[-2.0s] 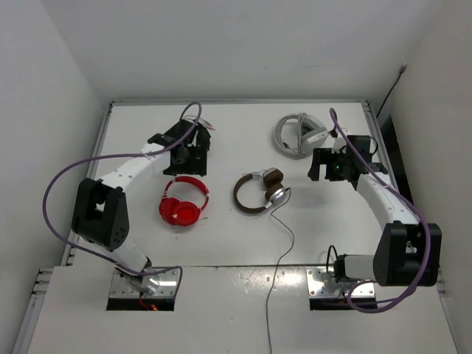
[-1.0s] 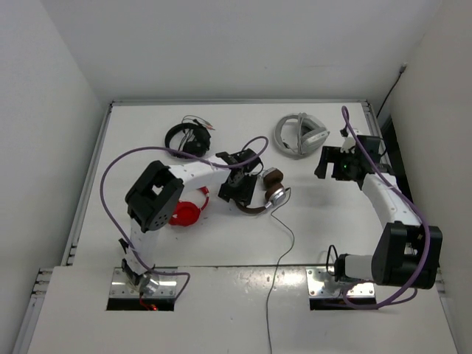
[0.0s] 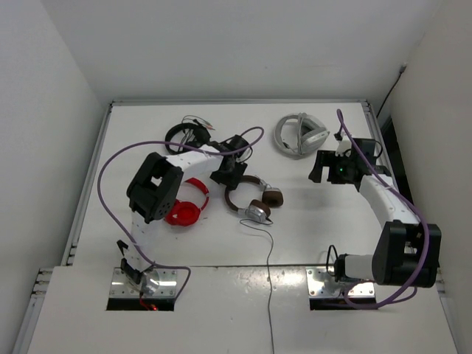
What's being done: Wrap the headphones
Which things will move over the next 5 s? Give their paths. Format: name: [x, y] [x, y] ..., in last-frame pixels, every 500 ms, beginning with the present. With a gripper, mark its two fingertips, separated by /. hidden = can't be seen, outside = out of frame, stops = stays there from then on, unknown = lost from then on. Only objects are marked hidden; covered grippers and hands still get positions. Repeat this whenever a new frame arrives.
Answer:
brown and silver wired headphones: [254, 199] [253, 198] [252, 196] [258, 183] [242, 142] [226, 120] [225, 121] [225, 119] [226, 109] [223, 108] [222, 119]
robot's left gripper: [220, 183]/[232, 189] [227, 180]/[238, 185] [234, 179]/[238, 181] [235, 176]/[235, 176] [218, 146]/[218, 146] [203, 130]/[204, 130] [202, 133]/[203, 133] [203, 132]/[204, 132] [204, 120]/[204, 120] [199, 121]/[199, 120] [201, 131]/[201, 130]
robot's right gripper: [310, 176]/[333, 177] [310, 176]/[333, 177] [310, 177]/[332, 178] [304, 181]/[326, 180] [283, 186]/[301, 181] [264, 201]/[278, 193] [250, 195]/[263, 191] [245, 196]/[259, 192] [245, 195]/[253, 193] [245, 200]/[246, 200] [255, 192]/[255, 191]

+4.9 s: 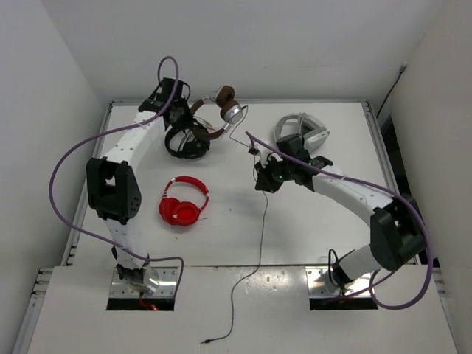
brown and silver wired headphones: [217, 113] [236, 136] [239, 141] [244, 146] [247, 149] [247, 150] [243, 159] [241, 167] [244, 173] [244, 182] [241, 187]
robot's left gripper: [193, 126]/[194, 126] [211, 138]/[211, 138] [214, 140]/[215, 140] [219, 145]/[219, 145] [224, 148]/[225, 148] [221, 152]/[222, 152] [218, 155]/[218, 155] [217, 164]/[217, 164] [223, 163]/[223, 163] [229, 165]/[229, 165] [228, 165]/[229, 166]
robot's right gripper: [256, 188]/[256, 187] [254, 187]/[254, 186] [247, 201]/[247, 200] [236, 198]/[236, 197] [237, 193]/[237, 192] [245, 177]/[245, 176] [267, 161]/[268, 161] [285, 146]/[285, 145] [285, 145]/[285, 145] [273, 148]/[273, 147] [264, 151]/[264, 151]

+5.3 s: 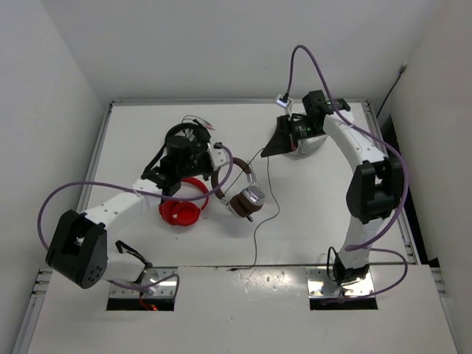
brown and silver wired headphones: [238, 188] [238, 191] [236, 182] [235, 171] [234, 155] [232, 131] [230, 128] [230, 128] [228, 129] [227, 131] [227, 133]
robot's left gripper: [229, 161]/[229, 162] [230, 163]/[231, 163] [228, 154]/[228, 155] [219, 143]/[220, 143] [220, 137]/[221, 137] [210, 122]/[211, 123] [205, 122]/[206, 122] [206, 123]/[207, 123] [202, 133]/[203, 132] [201, 137]/[202, 137] [202, 138]/[203, 138]
robot's right gripper: [261, 155]/[261, 155] [251, 161]/[251, 161] [250, 160]/[250, 160] [255, 159]/[255, 159] [260, 162]/[260, 162] [261, 177]/[260, 179] [271, 183]/[271, 186] [266, 184]/[276, 179] [249, 205]/[259, 195] [244, 220]/[245, 209] [236, 226]/[234, 219]

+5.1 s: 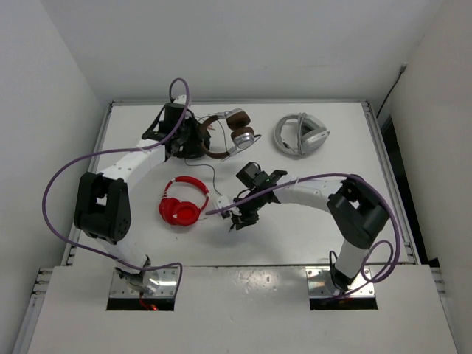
brown and silver wired headphones: [227, 133] [226, 135] [226, 136] [225, 136] [223, 136] [219, 135] [216, 135] [213, 137] [205, 140] [199, 143] [207, 148]
robot's left gripper: [202, 138]/[203, 138] [202, 139]/[203, 139] [202, 141]/[203, 141] [201, 141]/[202, 141] [201, 141]/[201, 141] [194, 140]/[195, 140] [188, 139]/[189, 139] [190, 140]/[191, 140] [179, 142]/[180, 142] [172, 143]/[173, 143] [183, 144]/[184, 144]
robot's right gripper: [237, 228]/[234, 222] [235, 230]/[232, 224] [233, 229]/[229, 223] [232, 230]/[229, 226] [232, 229]/[232, 228] [248, 220]/[248, 218] [250, 228]/[250, 227] [263, 226]/[262, 225] [283, 221]/[282, 219] [280, 212]/[279, 210] [266, 192]/[266, 191]

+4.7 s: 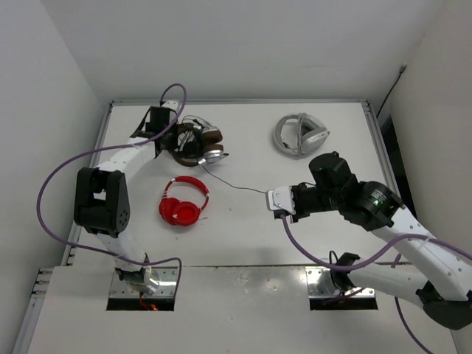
brown and silver wired headphones: [198, 145] [214, 152] [220, 167] [227, 175] [234, 183] [235, 188] [233, 189] [232, 188] [236, 167] [240, 134] [244, 113]
robot's left gripper: [174, 143]/[175, 143] [192, 145]/[193, 145] [200, 158]/[201, 158] [208, 161]/[209, 162] [218, 167]/[219, 168] [220, 166]/[221, 167] [222, 166]/[223, 167] [223, 165]/[223, 166] [220, 149]/[220, 150] [210, 112]/[211, 113] [221, 112]/[222, 112]
robot's right gripper: [272, 205]/[272, 203] [260, 177]/[260, 176] [263, 136]/[263, 135] [289, 92]/[290, 91] [283, 75]/[284, 75] [277, 78]/[278, 78] [270, 85]/[270, 85] [268, 85]/[269, 85] [283, 97]/[284, 98] [289, 115]/[289, 115] [281, 124]/[282, 124]

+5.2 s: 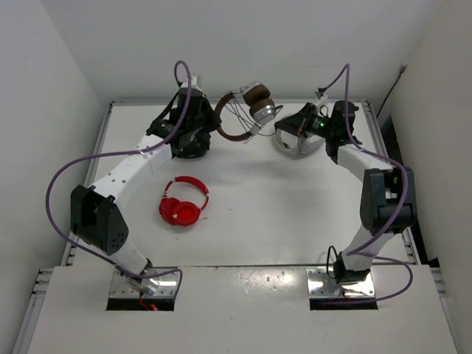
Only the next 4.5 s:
brown and silver wired headphones: [246, 112] [231, 108] [236, 122] [236, 125] [249, 146] [280, 177] [312, 190] [318, 196] [325, 199] [319, 195]
robot's left gripper: [219, 120]/[220, 120] [206, 125]/[207, 125] [207, 132]/[208, 131] [209, 135]/[210, 134] [222, 148]/[223, 148] [255, 173]/[256, 173] [288, 184]/[289, 184] [297, 187]/[298, 187] [300, 185]/[311, 191] [276, 174]/[293, 180]
robot's right gripper: [277, 123]/[277, 124] [272, 134]/[273, 134] [266, 133]/[267, 133] [259, 143]/[259, 142] [262, 141]/[263, 141] [290, 164]/[290, 163] [312, 176]/[313, 176] [318, 188]/[319, 188] [322, 193]/[323, 193] [320, 188]/[321, 188]

